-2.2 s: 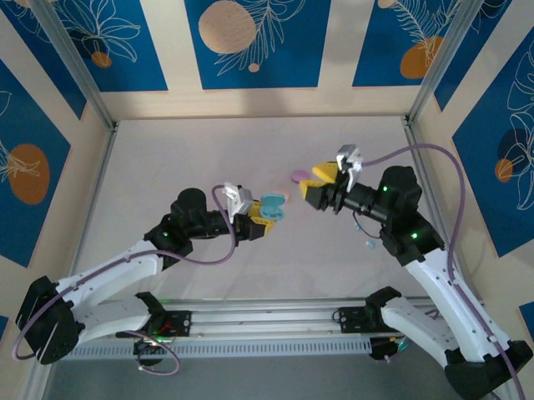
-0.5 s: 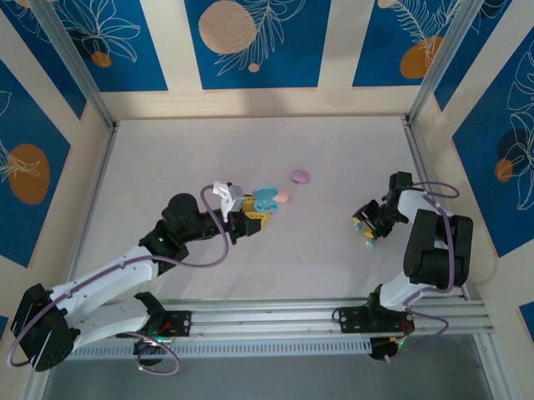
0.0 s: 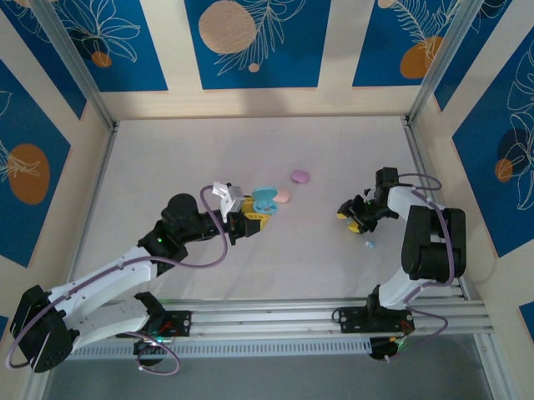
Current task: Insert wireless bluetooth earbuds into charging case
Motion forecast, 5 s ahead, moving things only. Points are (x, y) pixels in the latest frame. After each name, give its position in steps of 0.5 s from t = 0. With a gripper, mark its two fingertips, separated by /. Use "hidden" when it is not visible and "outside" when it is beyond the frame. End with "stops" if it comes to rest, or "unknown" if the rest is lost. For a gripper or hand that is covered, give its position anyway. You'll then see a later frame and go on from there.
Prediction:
blue earbud: (353, 225) (353, 225) (353, 225) (348, 231) (339, 238) (338, 239) (338, 239) (338, 239) (330, 229) (307, 205) (304, 193)
robot's right gripper: (345, 217)/(355, 226) (346, 201)/(356, 209) (351, 206)/(362, 214) (347, 217)/(358, 226) (339, 229)/(351, 238) (340, 227)/(352, 235) (341, 231)/(350, 235) (341, 233)/(348, 236) (343, 234)/(346, 235) (310, 197)/(312, 199) (303, 183)/(303, 186)

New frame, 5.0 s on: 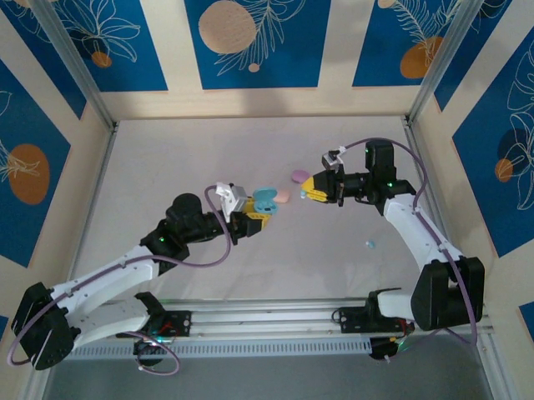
blue charging case: (265, 201) (269, 200) (271, 196) (273, 191) stops
blue earbud: (304, 193) (303, 189) (296, 190) (287, 191) (281, 191) (284, 189) (287, 188) (280, 190) (277, 191) (274, 194) (270, 196)
robot's left gripper: (264, 205)/(268, 213) (268, 203)/(272, 211) (268, 200)/(272, 208) (271, 193)/(276, 201) stops
robot's right gripper: (303, 183)/(303, 186) (303, 177)/(303, 180) (298, 178)/(298, 181) (287, 178)/(287, 181) (280, 178)/(281, 180) (282, 175)/(282, 178) (283, 174)/(284, 177) (278, 175)/(279, 177) (276, 176)/(278, 179) (271, 181)/(273, 183) (270, 183)/(272, 184)

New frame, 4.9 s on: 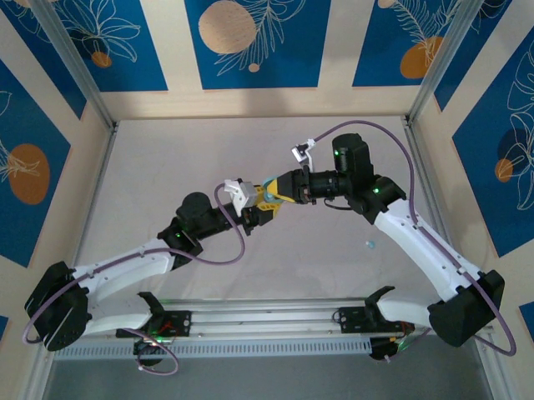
blue charging case: (274, 190) (274, 191) (274, 191) (274, 192) (273, 191) (270, 188) (270, 188) (271, 190) (271, 191) (268, 191) (264, 195)
blue earbud: (270, 196) (270, 196) (270, 195) (270, 196) (269, 195) (267, 194) (266, 195) (267, 196) (267, 197) (264, 198) (260, 202)
robot's left gripper: (274, 192)/(279, 200) (273, 194)/(278, 202) (273, 194)/(278, 202) (273, 194)/(278, 202) (273, 193)/(278, 202) (270, 191)/(276, 199) (270, 191)/(276, 199) (271, 192)/(276, 201) (271, 193)/(276, 202) (267, 193)/(272, 201) (263, 196)/(268, 205)
robot's right gripper: (270, 182)/(273, 184) (270, 183)/(273, 184) (271, 181)/(274, 182) (270, 182)/(275, 183) (272, 183)/(278, 184) (275, 185)/(282, 187) (277, 184)/(280, 185) (270, 183)/(274, 183) (269, 187)/(277, 187) (322, 170)/(330, 172) (385, 225)/(390, 235)

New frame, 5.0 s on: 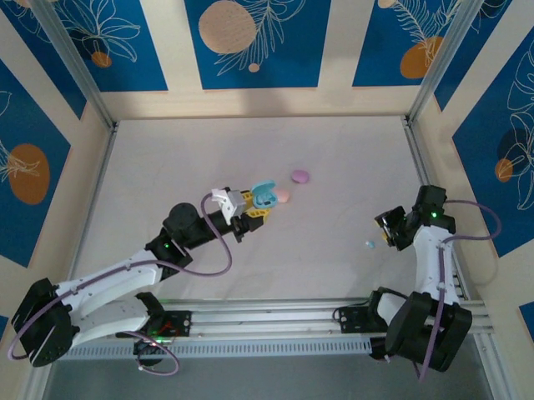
blue earbud: (370, 244) (369, 244) (368, 243) (365, 243) (363, 243) (360, 242) (361, 240) (361, 240) (359, 241) (358, 241) (350, 233)
robot's right gripper: (385, 225)/(391, 235) (381, 232)/(387, 243) (372, 234)/(380, 243) (363, 227)/(372, 234) (367, 237)/(375, 247) (364, 235)/(371, 244) (364, 229)/(372, 236) (365, 231)/(372, 237) (362, 234)/(368, 239) (362, 236)/(368, 240) (361, 234)/(365, 237)

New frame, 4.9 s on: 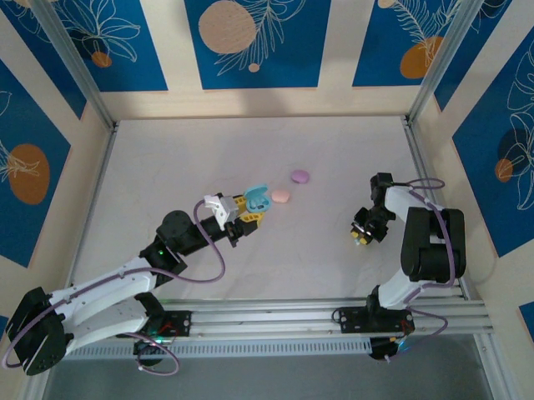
blue charging case: (258, 198) (261, 200) (265, 198) (269, 197) (271, 198) stops
blue earbud: (255, 205) (257, 206) (260, 204) (264, 204) stops
blue earbud: (358, 241) (320, 200) (291, 195) (282, 199) (280, 200) (280, 201) (280, 200) (280, 198) (279, 201) stops
robot's left gripper: (256, 200)/(261, 209) (259, 201)/(264, 210) (263, 198)/(268, 207) (269, 198)/(274, 207) stops
robot's right gripper: (363, 237)/(367, 239) (333, 187)/(336, 189) (289, 185)/(291, 186) (281, 191)/(284, 191) (278, 190)/(281, 190) (278, 190)/(282, 191) (279, 188)/(284, 189) (281, 185)/(290, 186) (284, 188)/(288, 188) (280, 191)/(284, 191) (295, 173)/(303, 174)

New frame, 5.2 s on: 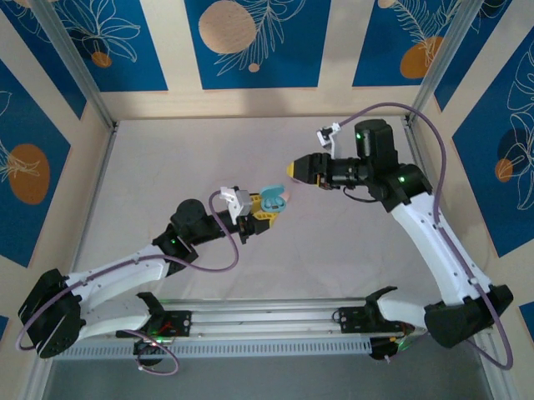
blue charging case: (273, 199) (274, 200) (274, 201) (277, 203) (281, 205) (284, 207) (277, 225) (282, 227) stops
robot's left gripper: (272, 201)/(276, 210) (273, 201)/(277, 210) (273, 199)/(277, 208) (273, 198)/(277, 207) (270, 195)/(279, 211) (251, 189)/(267, 207) (241, 190)/(259, 206) (240, 190)/(259, 207) (226, 187)/(251, 203) (153, 192)/(185, 191) (149, 197)/(180, 195)
robot's right gripper: (291, 165)/(302, 168) (275, 178)/(286, 182) (273, 194)/(281, 198) (272, 195)/(275, 199) (276, 192)/(278, 195) (287, 198)/(291, 202) (278, 219)/(284, 223) (285, 219)/(295, 226) (315, 195)/(333, 204) (360, 201)/(382, 205) (344, 184)/(365, 184)

